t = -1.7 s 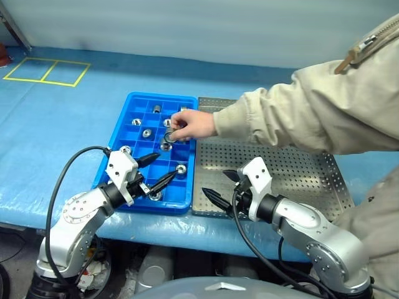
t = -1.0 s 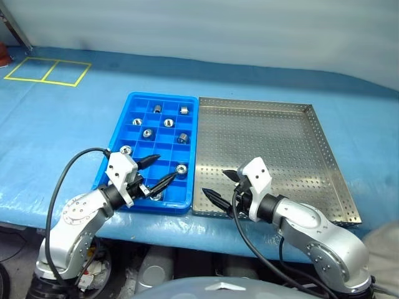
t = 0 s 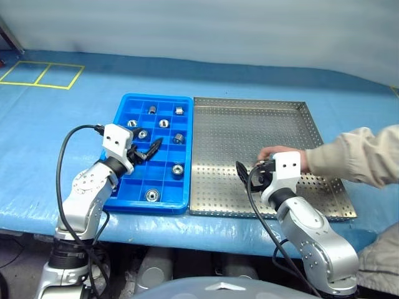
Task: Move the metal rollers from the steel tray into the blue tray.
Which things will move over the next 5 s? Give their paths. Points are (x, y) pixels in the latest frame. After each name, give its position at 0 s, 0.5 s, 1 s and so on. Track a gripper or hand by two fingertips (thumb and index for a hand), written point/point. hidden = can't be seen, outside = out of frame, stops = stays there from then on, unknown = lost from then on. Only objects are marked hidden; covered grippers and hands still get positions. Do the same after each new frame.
metal roller: (259, 166) (253, 163) (252, 163) (252, 163) (252, 163) (252, 163) (251, 163) (249, 162) (249, 162) (250, 162) (246, 157)
left gripper: (143, 128)/(163, 138) (89, 119)/(115, 118) (50, 133)/(76, 126) (33, 150)/(58, 144) (25, 156)/(51, 151) (27, 155)/(53, 153) (35, 148)/(62, 146) (74, 125)/(100, 123) (146, 138)/(167, 151) (169, 142)/(188, 160) (166, 141)/(185, 159)
right gripper: (236, 161)/(264, 158) (243, 160)/(271, 159) (242, 162)/(270, 162) (239, 168)/(267, 169) (273, 163)/(300, 166) (305, 174)/(331, 168) (305, 178)/(330, 167) (275, 152)/(300, 151) (249, 151)/(275, 149) (243, 155)/(263, 152) (239, 156)/(253, 152)
human hand: (264, 168)/(257, 162) (336, 171)/(318, 163) (380, 243)/(383, 247) (378, 248)/(372, 245) outside outside outside outside outside outside outside

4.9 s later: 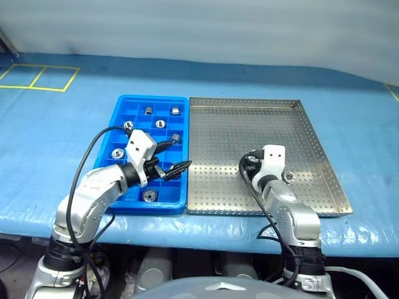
metal roller: (251, 161) (225, 141) (198, 126) (179, 135) (182, 153) (179, 154) (179, 160) hidden hidden (110, 183) (95, 194)
metal roller: (287, 178) (295, 184) (305, 192) (332, 216) (339, 224) (336, 223) (323, 214) (295, 191) (272, 174) (266, 170) (248, 162)
left gripper: (174, 142)/(192, 161) (135, 136)/(159, 149) (98, 135)/(128, 142) (88, 143)/(119, 147) (95, 138)/(126, 143) (97, 136)/(128, 142) (117, 134)/(145, 143) (161, 132)/(184, 147) (204, 133)/(221, 154) (236, 136)/(251, 159) (252, 142)/(267, 165)
right gripper: (244, 159)/(258, 156) (218, 143)/(231, 137) (192, 130)/(204, 123) (174, 138)/(186, 131) (175, 156)/(188, 148) (168, 158)/(187, 146) (180, 159)/(206, 145) (225, 158)/(251, 152) (264, 161)/(290, 159) (286, 175)/(315, 176) (271, 184)/(306, 184)

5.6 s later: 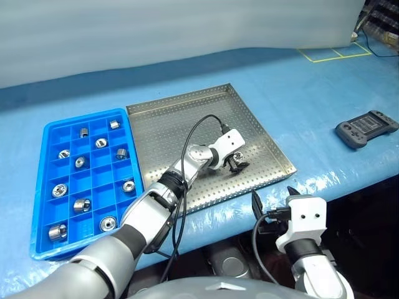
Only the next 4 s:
metal roller: (82, 206) (82, 206) (85, 202) hidden (124, 177) (125, 176) hidden hidden hidden
metal roller: (237, 158) (236, 157) (229, 131) (179, 119) (155, 140) (148, 145) (149, 150) (149, 156) (149, 158)
left gripper: (238, 150)/(250, 164) (236, 153)/(245, 163) (228, 127)/(240, 136) (178, 115)/(192, 122) (153, 135)/(166, 142) (146, 140)/(159, 146) (147, 145)/(160, 151) (145, 143)/(166, 155) (160, 137)/(180, 150)
right gripper: (253, 190)/(287, 186) (252, 185)/(286, 182) (236, 172)/(269, 164) (202, 165)/(230, 148) (189, 173)/(214, 153) (187, 175)/(211, 155) (189, 177)/(213, 159) (190, 177)/(214, 159) (203, 177)/(228, 160)

